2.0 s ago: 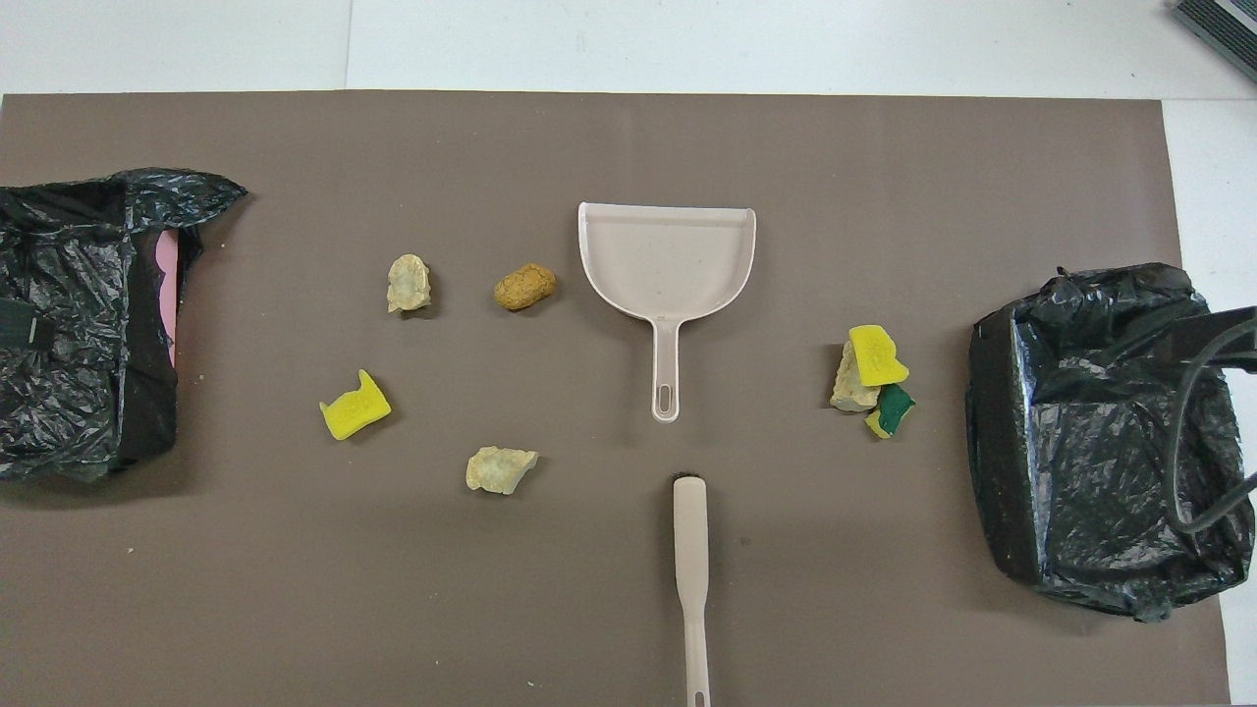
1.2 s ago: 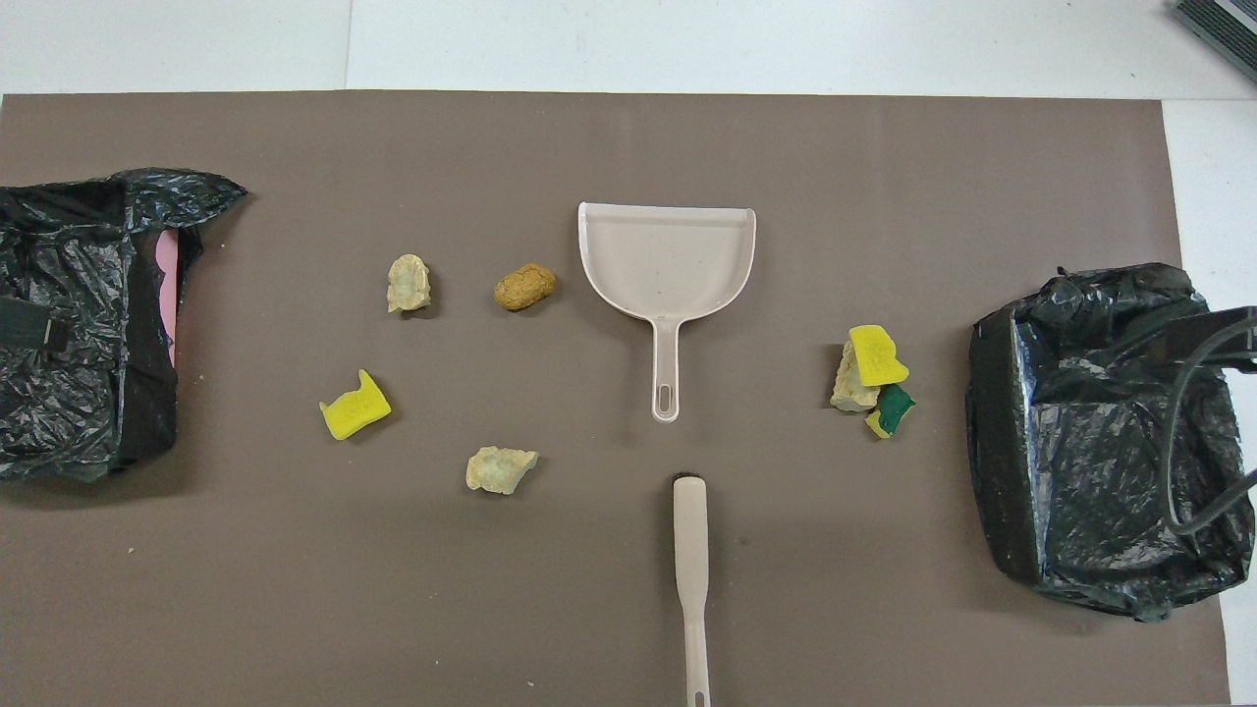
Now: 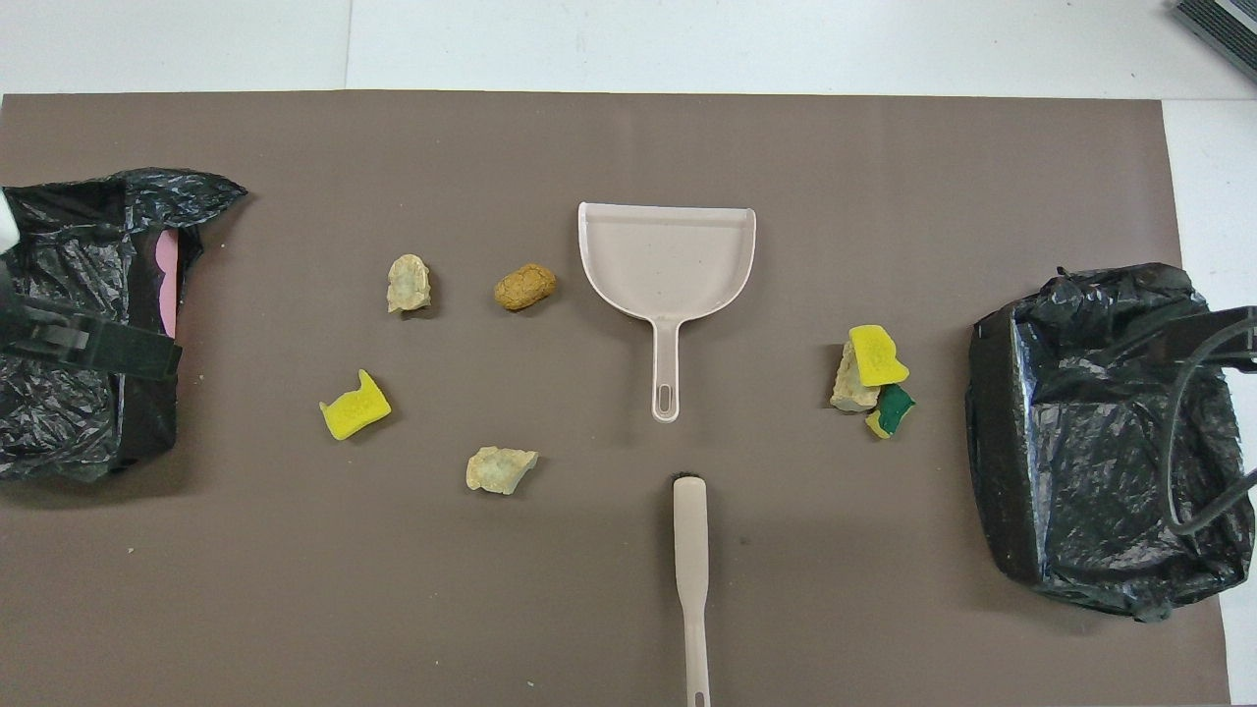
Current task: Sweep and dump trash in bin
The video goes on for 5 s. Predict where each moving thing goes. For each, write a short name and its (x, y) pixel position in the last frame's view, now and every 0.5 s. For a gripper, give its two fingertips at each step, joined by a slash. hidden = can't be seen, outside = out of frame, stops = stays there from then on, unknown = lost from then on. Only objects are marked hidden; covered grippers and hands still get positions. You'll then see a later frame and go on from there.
beige hand brush: (691, 591) (691, 591) (691, 591) (691, 591) (691, 591) (691, 591) (691, 591) (688, 593) (679, 581) (637, 562) (578, 554)
robot's left gripper: (165, 357)/(45, 332) (346, 412)/(232, 389) (526, 477)/(427, 456) (630, 561)/(542, 542) (692, 610)/(613, 595) (715, 636)/(638, 619) (719, 652)/(645, 635) (703, 648)/(662, 639) (692, 640)/(672, 636) (658, 601)/(637, 599) (580, 601)/(558, 598)
robot's right gripper: outside/(1161, 353) outside/(1161, 355) outside/(1159, 361) outside/(1153, 366) outside/(1147, 374) (1220, 378)/(1109, 376) (1036, 338)/(934, 337) (914, 326)/(826, 317) (817, 311)/(738, 292) (722, 321)/(648, 305) (712, 348)/(639, 339)

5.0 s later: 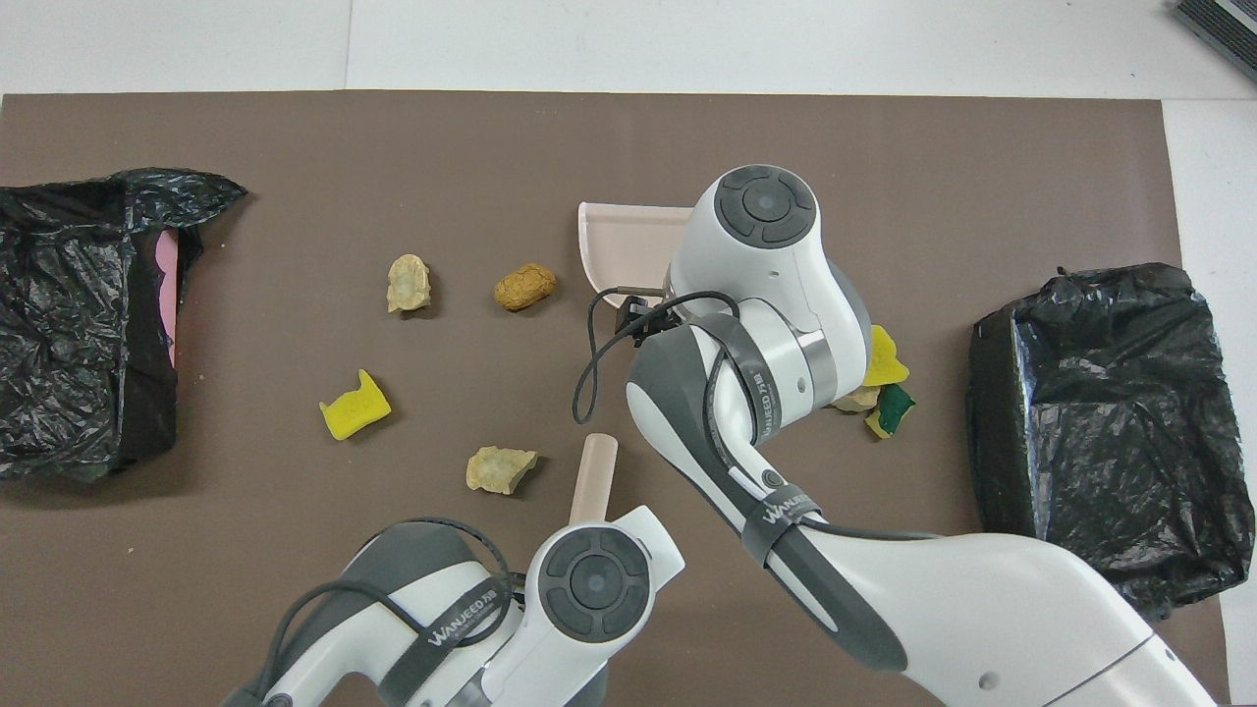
beige dustpan: (666, 281) (666, 281) (647, 283) (661, 316) (666, 376) (664, 427) (670, 437) (675, 434) stops
beige hand brush: (583, 556) (480, 517) (331, 432) (283, 415) (289, 431) (353, 472) (398, 505) (437, 524) (491, 530) (558, 527) (598, 484)
yellow sponge scrap: (355, 407) (355, 407) (355, 407) (355, 407) (355, 407) (396, 419) (432, 437) (461, 457) (507, 464) hidden hidden
pale crumpled food scrap: (501, 469) hidden (501, 469) (501, 469) (501, 469) (501, 469) (501, 469) (511, 471) (551, 469) hidden hidden
brown nugget: (524, 287) (524, 287) (524, 287) (505, 299) stops
robot's left gripper: (585, 602)/(564, 599) (491, 559)/(468, 557) (353, 476)/(330, 481) (274, 444)/(253, 451) (301, 467)/(281, 471) (368, 509)/(347, 512) (421, 544)/(401, 550) (455, 555)/(435, 564) (520, 559)/(501, 569) (587, 559)/(567, 569) (657, 521)/(637, 531)
robot's right gripper: (712, 347)/(639, 338) (712, 366)/(647, 361) (686, 369)/(662, 374) (757, 353)/(743, 372) (780, 392)/(775, 416) (769, 452)/(764, 478) (786, 449)/(780, 474) stops

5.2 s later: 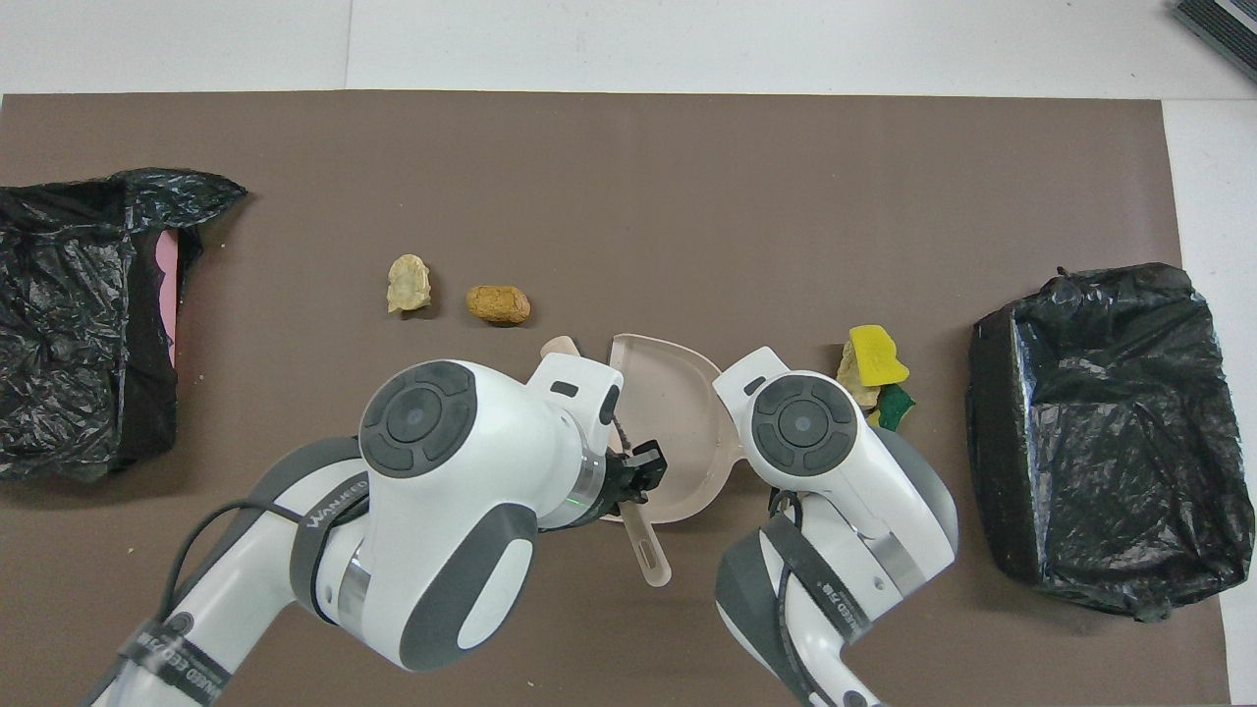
beige hand brush: (607, 460) (541, 543) (475, 627) (521, 620) (580, 575) (624, 526) (583, 473) (463, 397) (354, 330) (322, 308) (372, 314)
yellow sponge scrap: hidden hidden (513, 515) (519, 507) (564, 476) (621, 431) (620, 407) (599, 410) stops
pale crumpled food scrap: hidden hidden (577, 467) (577, 467) (611, 453) (664, 429) stops
robot's left gripper: (643, 493)/(623, 503) (540, 580)/(519, 590) (495, 673)/(474, 684) (544, 668)/(525, 682) (616, 597)/(599, 609) (679, 560)/(660, 572) (621, 513)/(601, 522) (486, 429)/(465, 437) (360, 373)/(338, 375) (331, 348)/(310, 348) (369, 355)/(349, 353)

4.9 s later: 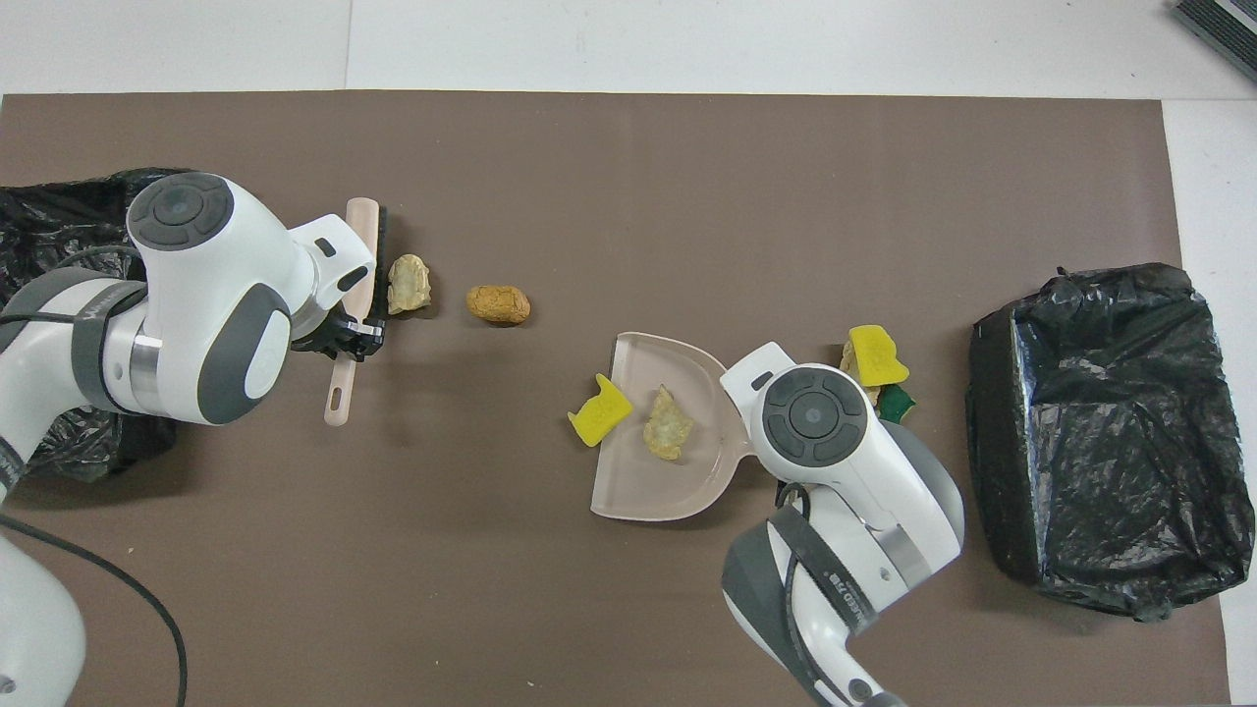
beige dustpan: (680, 428) (680, 428) (680, 428) (681, 428) (690, 422) (775, 394) (999, 391) (1170, 456) (1220, 478) (1238, 489) (1242, 490)
beige hand brush: (353, 308) (452, 344) (580, 425) (597, 472) (575, 458) (560, 507) (612, 634) (607, 668) stops
yellow sponge scrap: (599, 410) (603, 413) (632, 433) (658, 463) (656, 456) (736, 432) (947, 436) (1116, 497) (1161, 520) (1142, 530) (1108, 538)
pale crumpled food scrap: (666, 422) (667, 423) (677, 428) (702, 441) (707, 436) (793, 410) (1018, 412) (1187, 471) (1219, 484) (1189, 488) (1107, 476)
pale oval pastry piece: (409, 283) (497, 308) (638, 385) (662, 416) (662, 409) (742, 382) (953, 375) (1115, 436) (1141, 457) (1121, 472) (1066, 491)
brown nugget: (499, 302) (542, 313) (661, 348) (700, 390) (705, 385) (791, 354) (1013, 347) (1175, 404) (1198, 418) (1152, 423) (1088, 422)
robot's left gripper: (359, 351)/(339, 350) (456, 382)/(438, 378) (580, 469)/(562, 461) (592, 512)/(574, 503) (585, 492)/(563, 491) (572, 546)/(550, 548) (633, 692)/(612, 695) outside (652, 689)/(589, 703) (619, 540)/(539, 552) (507, 401)/(415, 408)
robot's right gripper: (793, 434)/(790, 459) (793, 434)/(790, 459) (794, 435)/(791, 460) (794, 435)/(791, 460) (795, 434)/(792, 459) (896, 394)/(893, 420) (1154, 408)/(1149, 439) outside outside outside outside

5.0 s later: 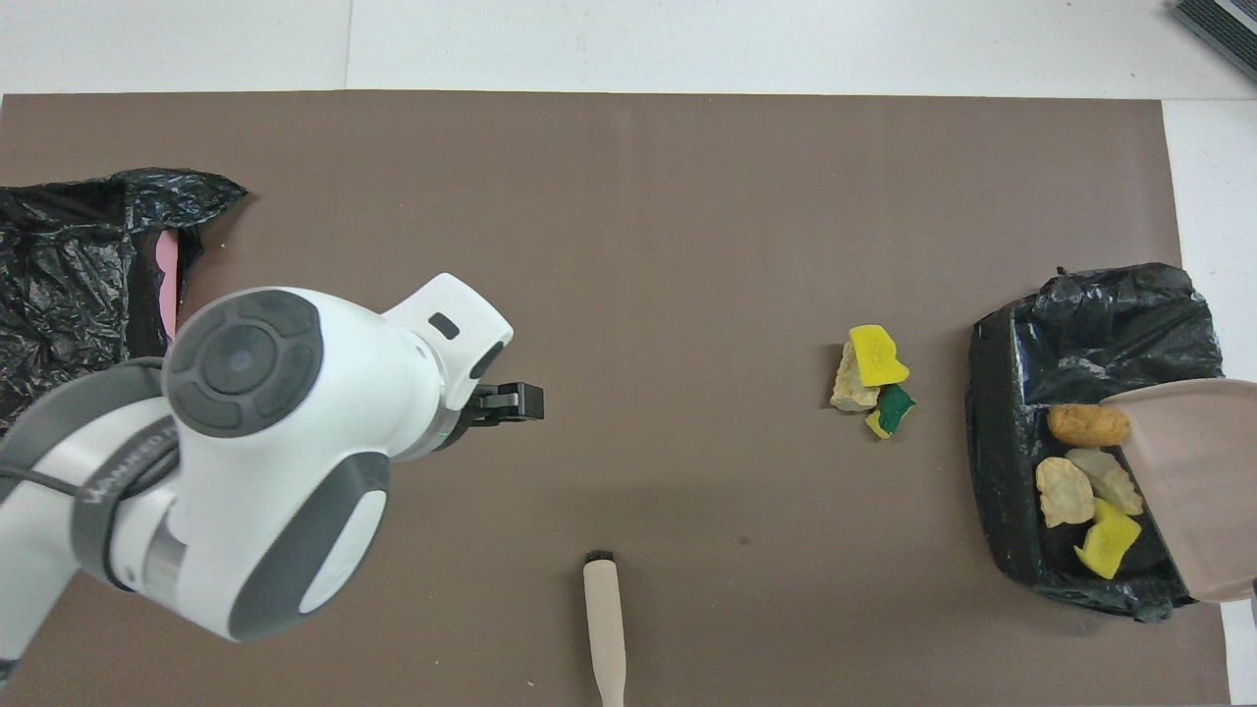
beige dustpan: (1241, 489) (1248, 507) (1184, 509) (945, 386) (800, 282) (664, 255) (591, 255) (577, 261) stops
brown nugget: (1088, 424) (1087, 386) (1105, 350) (1106, 350) hidden (1106, 350) stops
robot's left gripper: (516, 406)/(425, 413) (332, 353)/(219, 355) (225, 336)/(108, 335) (170, 330)/(52, 322) stops
robot's right gripper: outside outside outside (1117, 457)/(1098, 489) (886, 378)/(861, 396) (702, 335)/(675, 340) (584, 355)/(560, 354) (595, 358)/(531, 357) (639, 414)/(548, 416) (640, 576)/(546, 586) (661, 691)/(576, 705)

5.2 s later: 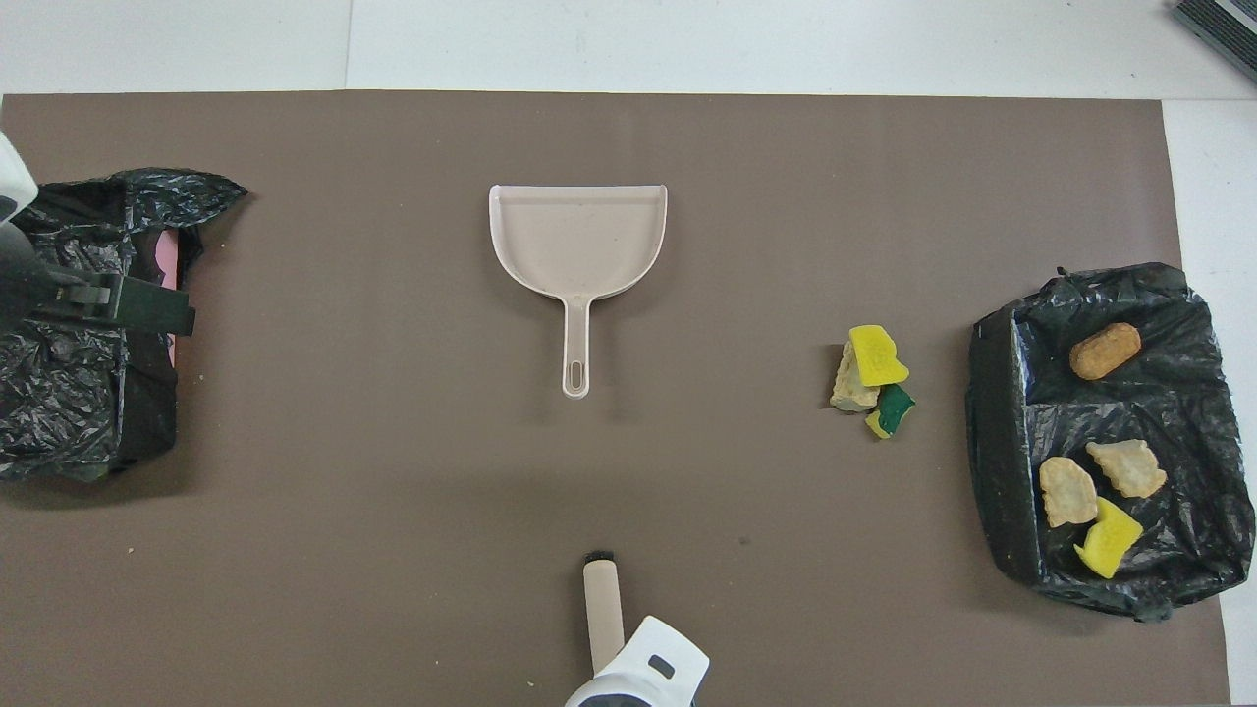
beige dustpan: (577, 261) (577, 261) (577, 261) (577, 261) (577, 261) (577, 261) (568, 251) (536, 238) (510, 242) (510, 264) (517, 285)
beige hand brush: (607, 668) (607, 668) (607, 668) (608, 669) (609, 670) (650, 660) (764, 623) (901, 533) (953, 427) (942, 386) (949, 414)
robot's left gripper: (183, 316)/(65, 306) (340, 247)/(239, 242) (491, 237)/(407, 237) (585, 276)/(510, 273) (599, 332)/(530, 330) (599, 313)/(535, 312) (572, 305)/(547, 303) (525, 293)/(501, 285) (469, 299)/(450, 280) (441, 307)/(431, 285) (460, 331)/(452, 308)
robot's right gripper: (663, 705)/outside outside outside outside outside outside outside (949, 593)/(925, 601) (995, 452)/(971, 459) (956, 424)/(935, 429) (973, 465)/(951, 469)

